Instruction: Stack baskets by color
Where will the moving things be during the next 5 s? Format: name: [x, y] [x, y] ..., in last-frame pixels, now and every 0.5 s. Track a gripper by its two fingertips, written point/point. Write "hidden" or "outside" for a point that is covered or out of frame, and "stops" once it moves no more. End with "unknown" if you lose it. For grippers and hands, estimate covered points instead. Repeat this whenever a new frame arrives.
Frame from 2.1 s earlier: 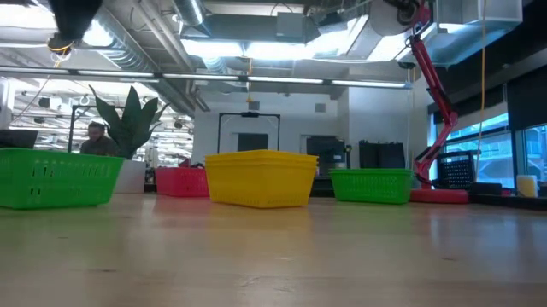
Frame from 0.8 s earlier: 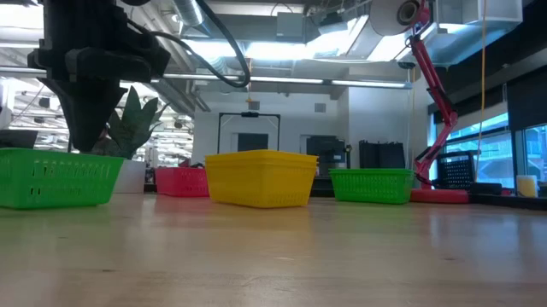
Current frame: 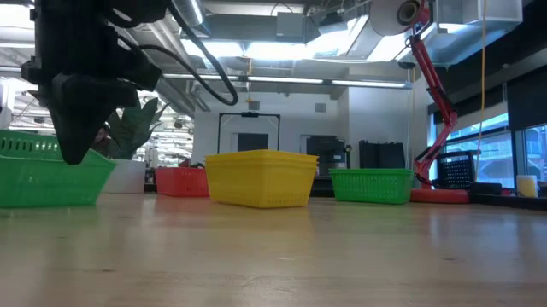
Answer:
green plastic basket: [43, 171] [38, 178] [38, 178] [38, 178] [38, 178] [38, 178] [94, 123] [172, 60] [252, 9] [273, 0] [285, 0]
robot's left gripper: [71, 159]/[73, 162] [52, 148]/[54, 151] [63, 149]/[65, 152] [76, 151]/[77, 154] [78, 153]/[80, 156] [56, 165]/[57, 168] [71, 150]/[71, 150] [162, 7]/[162, 7] outside outside outside

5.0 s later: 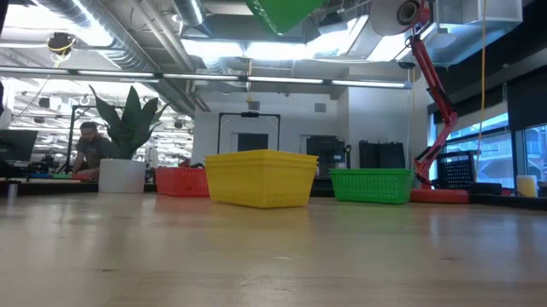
green plastic basket: [285, 0] [293, 1] [301, 2] [306, 8] [340, 47] [370, 96] [376, 127] [375, 151] [374, 165] [373, 173] [373, 181]
robot's left gripper: outside outside outside outside outside outside outside outside outside outside [196, 41]/[203, 39]
robot's right gripper: outside outside outside outside [354, 21]/[354, 21] [380, 91]/[381, 91] [372, 131]/[372, 131] [377, 152]/[377, 152] [374, 152]/[377, 152] [356, 126]/[360, 128] [362, 48]/[362, 54]

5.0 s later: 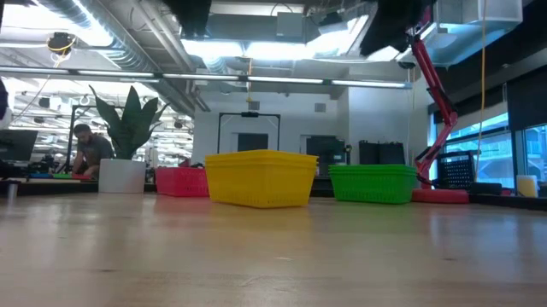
red plastic basket: [188, 182] [188, 182] [188, 182] [188, 182] [188, 182] [201, 169] [240, 125] hidden hidden hidden hidden
robot's left gripper: [196, 41]/[203, 39] [202, 124]/[209, 124] [183, 158]/[187, 158] [192, 159]/[196, 158] [192, 178]/[195, 179] [198, 169]/[198, 169] [252, 103]/[252, 103] [279, 132]/[279, 132] [270, 139]/[271, 139] [266, 139]/[270, 138] [263, 68]/[265, 66]
robot's right gripper: [362, 48]/[362, 54] outside outside outside outside outside outside outside outside outside outside

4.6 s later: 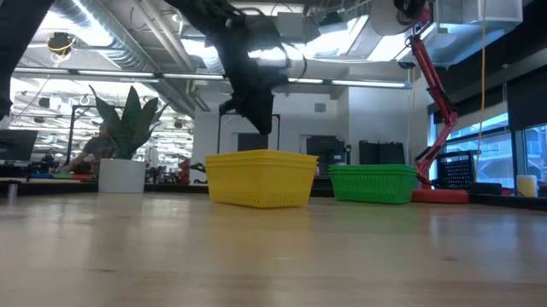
robot's left gripper: [267, 132]/[270, 130] [259, 49]/[262, 46] outside outside outside outside outside outside outside outside outside
robot's right gripper: outside outside outside outside outside outside outside outside outside outside [415, 99]/[415, 99]

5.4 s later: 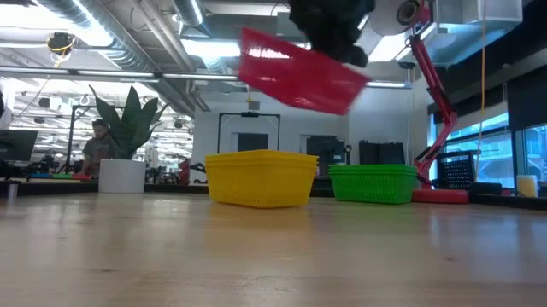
red plastic basket: [299, 72] [259, 72] [259, 72] [254, 67] [254, 67] [256, 67] [256, 67] [254, 67] [252, 64] [250, 62] [246, 60]
robot's left gripper: outside outside outside outside outside [241, 17]/[242, 18] [239, 17]/[240, 20] [236, 28]/[237, 31] [236, 32]/[237, 34] [230, 44]/[231, 47] [227, 49]/[227, 49]
robot's right gripper: [307, 86]/[307, 86] [277, 82]/[277, 82] [277, 80]/[277, 80] [272, 71]/[272, 71] [274, 71]/[274, 71] [274, 68]/[274, 68] [273, 67]/[273, 67] [271, 64]/[271, 64] [270, 62]/[270, 62] [268, 60]/[268, 60] [262, 57]/[265, 58]

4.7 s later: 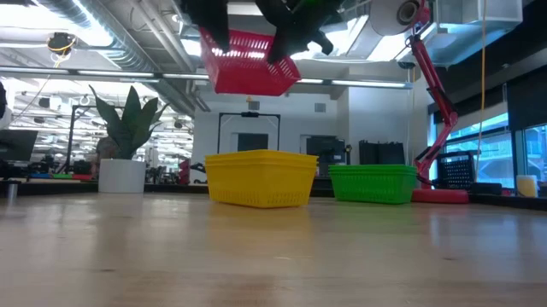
red plastic basket: [249, 61] [244, 59] [228, 51] [225, 49] [242, 82] [256, 130] [254, 144] [258, 146] [260, 147] [262, 149] [265, 152]
robot's left gripper: [227, 51]/[228, 53] [226, 50]/[226, 50] [213, 44]/[213, 44] [204, 42]/[204, 42] [227, 85]/[227, 85] [241, 134]/[241, 134] [237, 147]/[237, 147] [240, 147]/[240, 147] [244, 153]/[244, 153] [244, 152]/[245, 152] [244, 152]/[249, 151]
robot's right gripper: [267, 59]/[267, 59] [259, 55]/[264, 58] [260, 18]/[268, 26] outside outside outside outside stops

